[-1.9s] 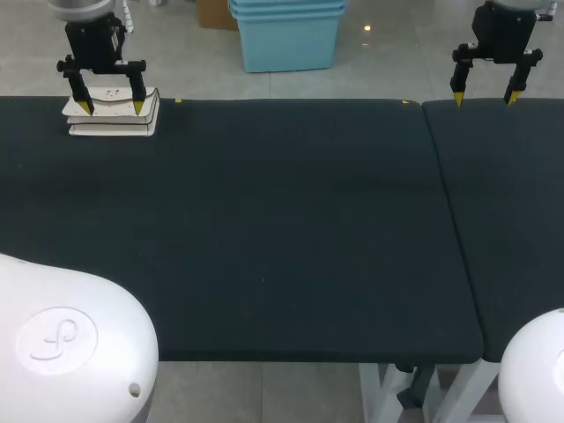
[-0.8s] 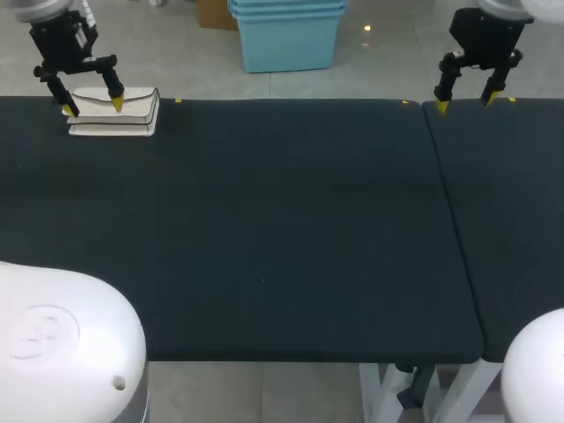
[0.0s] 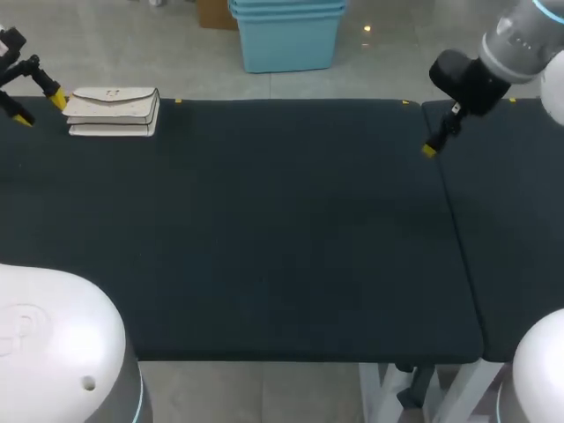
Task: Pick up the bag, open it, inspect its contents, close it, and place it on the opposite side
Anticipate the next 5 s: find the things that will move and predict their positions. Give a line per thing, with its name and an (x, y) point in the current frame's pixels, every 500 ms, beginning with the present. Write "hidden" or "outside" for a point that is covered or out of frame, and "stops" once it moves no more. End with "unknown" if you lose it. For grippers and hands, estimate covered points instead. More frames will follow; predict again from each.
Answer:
white handbag: (112, 111) (112, 111) (112, 111) (112, 111) (112, 111) (112, 111) (112, 111) (113, 114) (124, 130) (141, 152) (152, 155)
robot's left gripper: (43, 110) (32, 109) (28, 114) (29, 110) (31, 104) (51, 99) (63, 98) (73, 106) (81, 120) (101, 136) (112, 137)
robot's right gripper: (441, 133) (439, 141) (411, 165) (408, 167) (400, 171) stops

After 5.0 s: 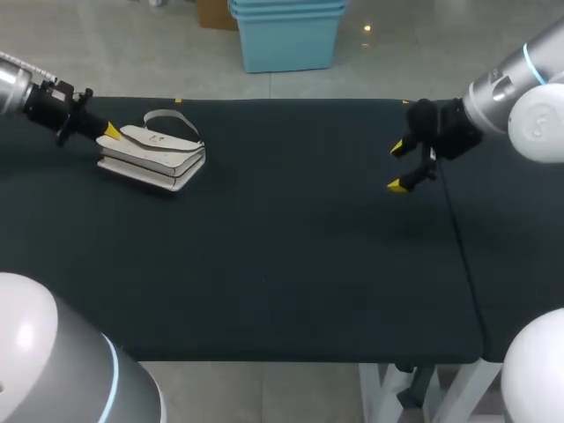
white handbag: (152, 155) (173, 170) (208, 178) (240, 183) (262, 183) (270, 178) (280, 181) (290, 185) (299, 188) (307, 189) (311, 185)
robot's left gripper: (112, 137) (133, 152) (168, 160) (198, 169) (220, 180) (226, 179) (236, 181) (246, 185) (256, 185) (262, 186) (269, 180)

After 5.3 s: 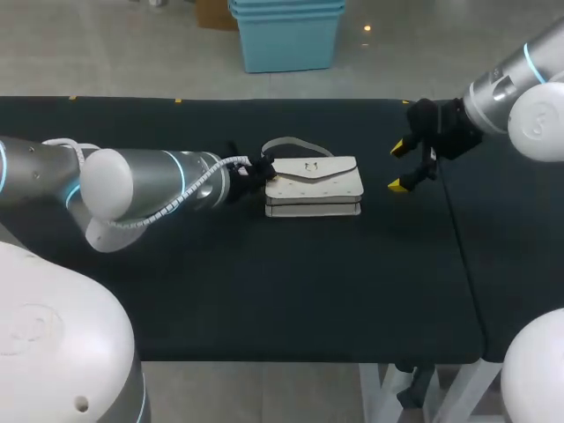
robot's left gripper: (268, 179) (246, 168) (240, 168) (236, 170) (235, 174) (238, 167) (230, 167) (222, 152) (220, 147) (219, 149) (237, 134)
robot's right gripper: (397, 168) (397, 168) (397, 168) (397, 168) (397, 168) (397, 168) (397, 165) (389, 158) (373, 173) (366, 175) (356, 187)

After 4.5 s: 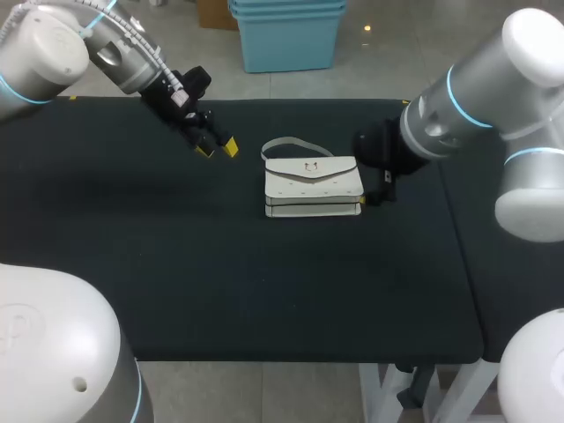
robot's left gripper: (219, 149) (237, 134) (246, 130) (258, 142) (257, 142) (258, 151) (268, 148) (275, 156) (280, 165) (287, 169) (291, 166)
robot's right gripper: (366, 175) (356, 187) (351, 192) (349, 191) (349, 190) (349, 191) (346, 193) (342, 197) stops

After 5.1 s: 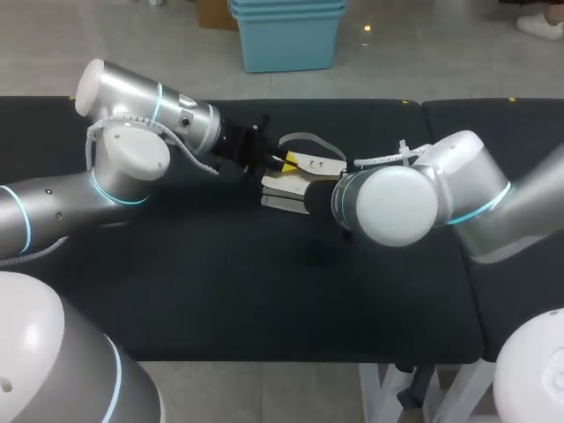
white handbag: (308, 182) (307, 182) (307, 183) (307, 183) (307, 183) (307, 183) (307, 181) (306, 180) (306, 177) (305, 171) (304, 168)
robot's left gripper: (291, 163) (289, 142) (290, 140) (287, 149) (296, 149) (300, 149) (302, 149) (302, 146) (302, 143) (302, 131) (301, 124)
robot's right gripper: (341, 197) (340, 196) (341, 197) (341, 197) (341, 197) (341, 197) (341, 197) (338, 197) (344, 187) (348, 173) (344, 154)

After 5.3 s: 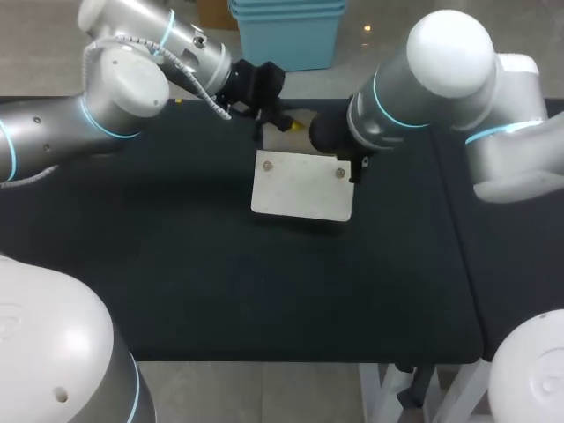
robot's right gripper: (340, 150) (341, 142) (333, 143) (330, 152) (328, 156) (332, 155) (330, 160) (328, 154) (318, 155) (319, 164) (319, 172)

